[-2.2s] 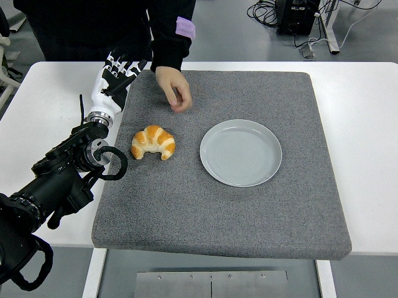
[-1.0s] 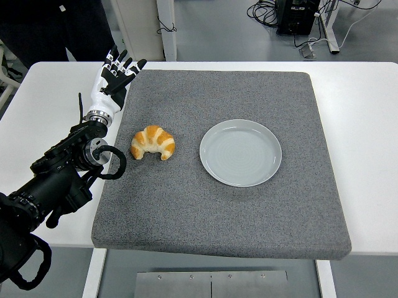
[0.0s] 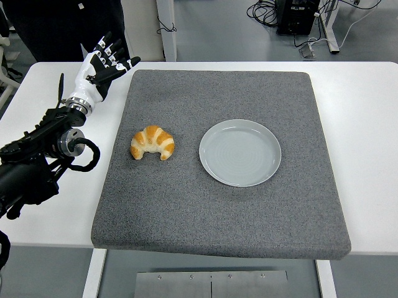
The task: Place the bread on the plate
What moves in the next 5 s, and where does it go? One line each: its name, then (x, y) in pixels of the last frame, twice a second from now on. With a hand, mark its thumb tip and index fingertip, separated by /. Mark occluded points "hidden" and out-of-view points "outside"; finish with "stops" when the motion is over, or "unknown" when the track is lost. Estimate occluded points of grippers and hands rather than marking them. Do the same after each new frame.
white and black robot hand: (139, 59)/(110, 33) (138, 63)/(112, 25) (144, 79)/(128, 28) (151, 108)/(151, 49) (151, 131)/(164, 72) (150, 144)/(168, 87) (149, 149)/(168, 95) (146, 153)/(166, 101) (149, 158)/(170, 107) (152, 155)/(170, 118) (154, 147)/(169, 122)

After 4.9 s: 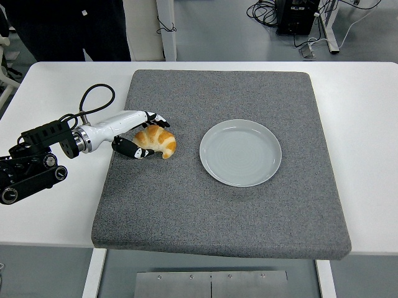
croissant bread: (154, 141) (154, 124) (152, 87) (154, 57) (166, 36) (206, 49) (242, 66) (248, 94) (242, 116) (237, 130) (236, 141)
white and black robot hand: (154, 151)/(169, 126) (154, 135)/(169, 109) (152, 99)/(167, 71) (154, 70)/(171, 39) (165, 51)/(184, 17) (203, 62)/(225, 30) (238, 79)/(263, 49) (244, 105)/(271, 79) (237, 126)/(264, 103) (234, 140)/(259, 118) (234, 150)/(257, 129)

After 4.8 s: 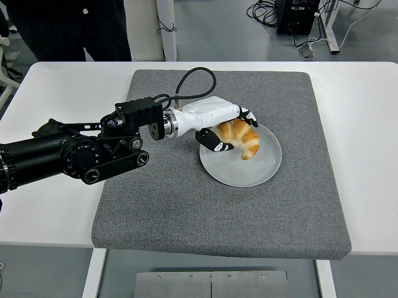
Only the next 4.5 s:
croissant bread: (236, 138) (237, 146) (235, 150) (238, 155) (240, 159) stops
white and black robot hand: (233, 147)/(257, 125) (234, 154)/(257, 134) (233, 159)/(256, 139) (235, 163)/(258, 143) (237, 174)/(267, 142) (246, 175)/(282, 123) (254, 129)/(271, 62) (190, 55)/(178, 18) (145, 18)/(113, 0) (155, 34)/(124, 23)

